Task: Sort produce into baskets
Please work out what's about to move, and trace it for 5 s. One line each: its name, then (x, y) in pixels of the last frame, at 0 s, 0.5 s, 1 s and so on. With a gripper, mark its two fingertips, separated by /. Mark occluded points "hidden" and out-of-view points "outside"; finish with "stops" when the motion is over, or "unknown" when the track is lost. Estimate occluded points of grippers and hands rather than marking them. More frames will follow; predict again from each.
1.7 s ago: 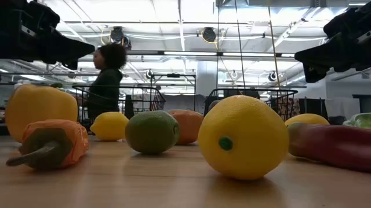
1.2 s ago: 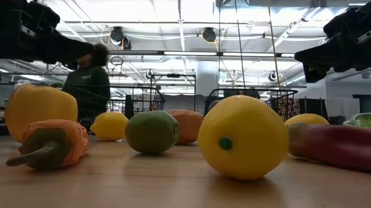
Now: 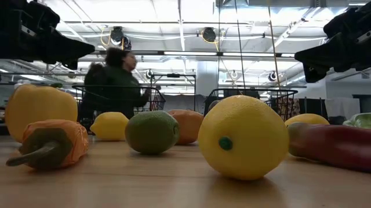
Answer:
robot's left gripper: (93, 52)/(93, 51) (93, 52)/(93, 51) (93, 52)/(93, 51) (93, 52)/(93, 51) (93, 52)/(93, 51) (93, 51)/(93, 51) (93, 50)/(93, 49) (95, 39)/(95, 39) outside outside (103, 6)/(103, 6)
robot's right gripper: (296, 57)/(296, 57) (296, 57)/(296, 57) (296, 57)/(296, 57) (295, 55)/(295, 55) outside outside outside (232, 22)/(232, 22) (231, 30)/(231, 30) (247, 33)/(247, 33) (286, 51)/(278, 58)

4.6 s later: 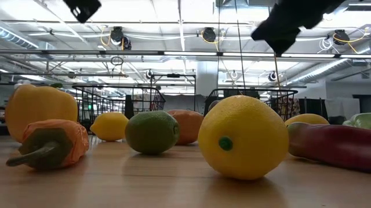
yellow bell pepper: (42, 114) (42, 114) (42, 114) (42, 114) (42, 114) (42, 114) (46, 114) (49, 114) (51, 114) (51, 114) (63, 100)
robot's left gripper: (99, 8)/(99, 8) (106, 3)/(106, 3) (113, 30)/(112, 29) (100, 56)/(92, 47) (59, 69)/(47, 62) (62, 87)/(52, 85) (63, 92)/(57, 91) (63, 90)/(62, 90) (67, 90)/(60, 89) (73, 89)/(65, 88) (74, 92)/(72, 93)
robot's right gripper: (254, 38)/(254, 38) (284, 58)/(275, 66) (274, 89)/(266, 93) (260, 74)/(253, 82) stops

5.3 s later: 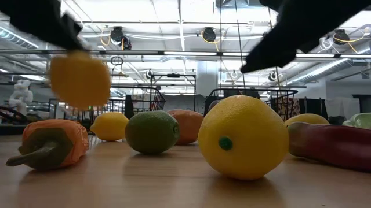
yellow bell pepper: (80, 80) (140, 7) (158, 5) (162, 5) (160, 6) (156, 13) (156, 17) (167, 21) (193, 26) (220, 31) (227, 62)
robot's left gripper: (90, 55)/(88, 54) outside outside outside outside outside outside outside outside (140, 0)/outside (138, 5)/outside
robot's right gripper: (241, 59)/(238, 69) outside/(209, 14) outside/(187, 7) outside/(175, 16) outside/(167, 14) outside/(154, 22) (161, 4)/(156, 24) (161, 7)/(156, 27) (175, 5)/(169, 25) (220, 21)/(219, 31) (231, 71)/(239, 75)

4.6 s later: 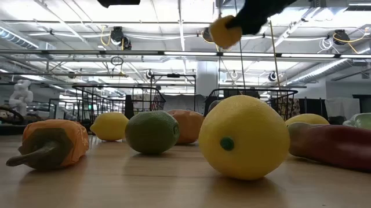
yellow bell pepper: (225, 32) (227, 69) (227, 99) hidden hidden hidden hidden hidden hidden hidden hidden
robot's right gripper: (227, 29)/(228, 37) (230, 75)/(239, 80) (223, 101)/(233, 105) (225, 113)/(236, 115) (224, 113)/(234, 115) (224, 115)/(233, 117) (224, 115)/(234, 117) (222, 99)/(231, 102) (265, 71)/(263, 82) (265, 81)/(263, 83) (255, 95)/(255, 94)

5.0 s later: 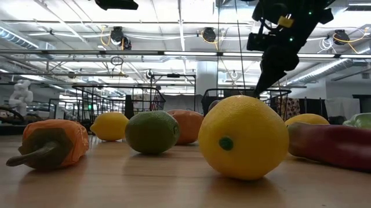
dark red apple: (222, 118) (222, 118) (222, 118) (222, 118) (220, 119) (218, 119) (217, 119) (216, 110) (209, 67) (198, 20) (196, 12)
robot's left gripper: (138, 7)/outside (137, 7)/outside (138, 10)/outside (146, 24)/(137, 15) (147, 23)/(138, 14) (148, 21)/(139, 11) (148, 21)/(139, 11) (148, 21)/(139, 11) (154, 17)/outside (168, 19)/outside (182, 30)/(185, 2)
robot's right gripper: (255, 95)/(255, 94) (258, 79)/(258, 83) (252, 62)/(251, 71) (238, 92)/(242, 90) (224, 93)/(228, 93) (222, 95)/(226, 96) (219, 100)/(222, 100) (220, 98)/(220, 98) (219, 44)/(219, 44) outside outside

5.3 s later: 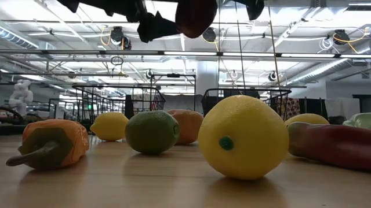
dark red apple: (196, 13) (195, 11) (195, 10) (193, 11) (187, 14) (157, 33) (139, 74) (142, 94) (143, 114) hidden hidden
robot's left gripper: (185, 29)/outside (189, 31)/(189, 5) (191, 30)/(191, 8) (191, 29)/(191, 11) (189, 30)/(188, 13) (148, 36)/(153, 31) (131, 79)/(143, 78) (136, 98)/(148, 97) (135, 104)/(150, 103) (144, 87)/(157, 81) (140, 39)/(143, 22)
robot's right gripper: outside outside outside outside outside outside outside outside outside outside outside/(243, 12)

